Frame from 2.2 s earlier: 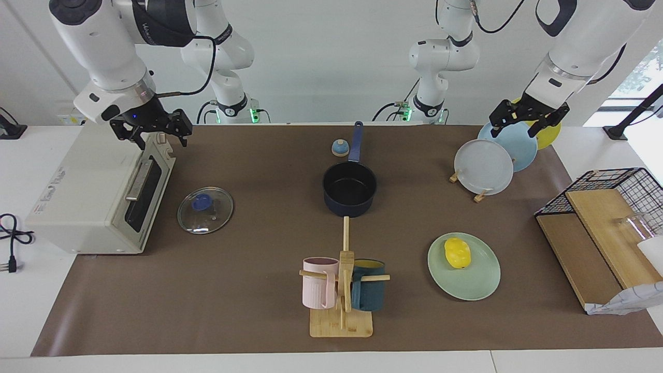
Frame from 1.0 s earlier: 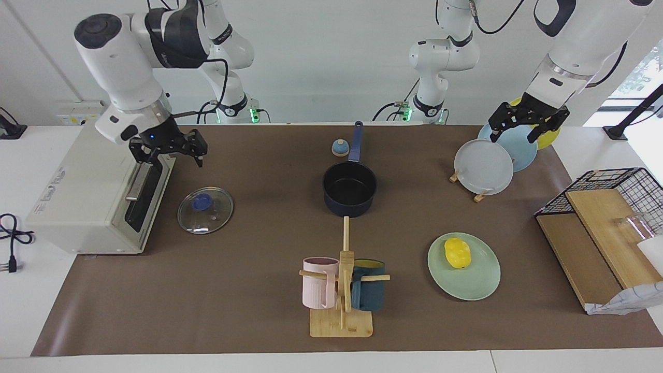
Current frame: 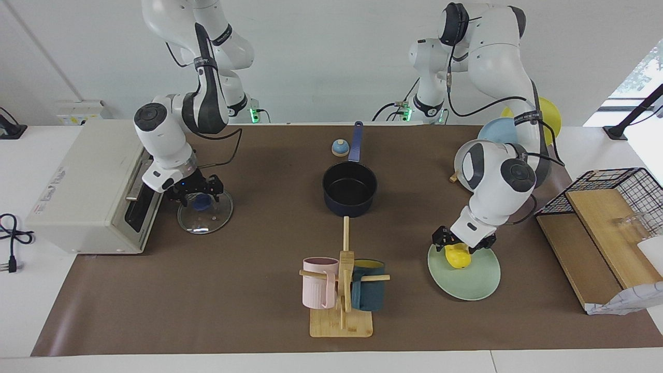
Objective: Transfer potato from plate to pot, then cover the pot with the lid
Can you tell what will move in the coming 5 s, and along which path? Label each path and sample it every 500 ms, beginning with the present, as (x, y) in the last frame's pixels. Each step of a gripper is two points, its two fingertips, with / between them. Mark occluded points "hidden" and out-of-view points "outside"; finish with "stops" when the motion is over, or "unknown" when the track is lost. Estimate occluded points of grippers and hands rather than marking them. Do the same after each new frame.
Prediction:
yellow potato: (457, 254) (458, 255) (461, 255) (465, 254) (469, 222) (424, 186) (377, 169) (352, 179) (347, 183) stops
glass lid with blue knob: (205, 210) (205, 210) (205, 210) (205, 210) (205, 210) (206, 209) (215, 207) (240, 203) (248, 203) stops
robot's left gripper: (439, 248)/(469, 250) (443, 252)/(473, 253) (444, 253)/(473, 253) (457, 256)/(477, 255) (462, 224)/(483, 223) (415, 172)/(437, 171) (360, 167)/(380, 166) (341, 180)/(360, 180) (336, 183)/(354, 183) stops
robot's right gripper: (187, 205)/(216, 201) (189, 203)/(218, 199) (189, 205)/(217, 201) (186, 205)/(214, 201) (189, 206)/(212, 202) (192, 206)/(211, 201) (202, 202)/(223, 196) (229, 197)/(251, 192) (234, 198)/(256, 193) stops

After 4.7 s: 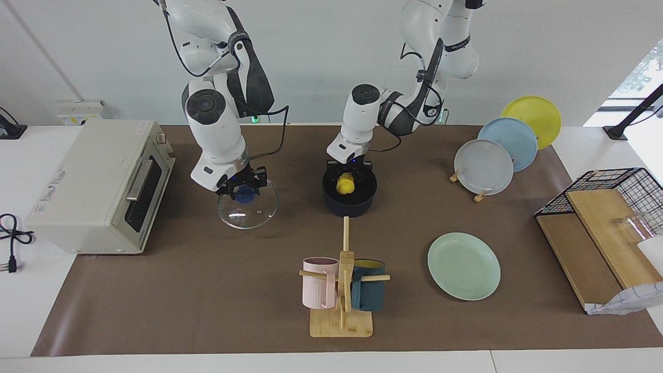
glass lid with blue knob: (248, 203) (250, 201) (252, 199) (290, 189) (349, 183) stops
robot's left gripper: (335, 184)/(353, 185) (336, 186)/(354, 186) (340, 180)/(368, 179) (412, 150)/(444, 147) (492, 140)/(526, 141) (490, 140)/(524, 141) (494, 131)/(529, 131) (488, 132)/(523, 133) (486, 135)/(521, 135) (494, 139)/(529, 138) (494, 140)/(529, 139)
robot's right gripper: (235, 198)/(256, 193) (238, 197)/(260, 193) (240, 193)/(262, 189) (278, 182)/(300, 179) (339, 175)/(359, 172) (343, 183)/(362, 179) (343, 175)/(363, 173) stops

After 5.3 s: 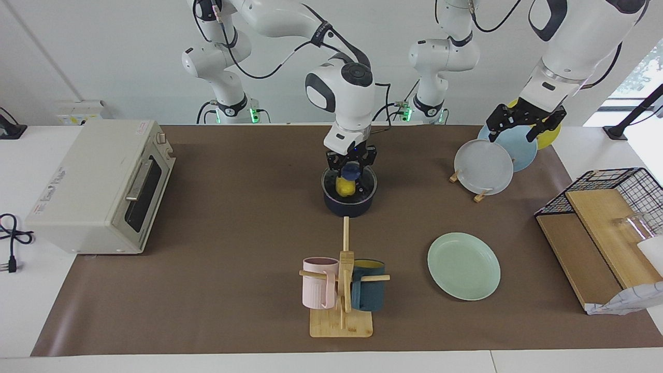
robot's right gripper: (340, 177)/(359, 174) (338, 177)/(359, 174) (329, 178)/(358, 175) (310, 177)/(343, 176) (250, 168)/(286, 165) (165, 143)/(204, 139) (147, 141)/(185, 136) (137, 140)/(175, 136) stops

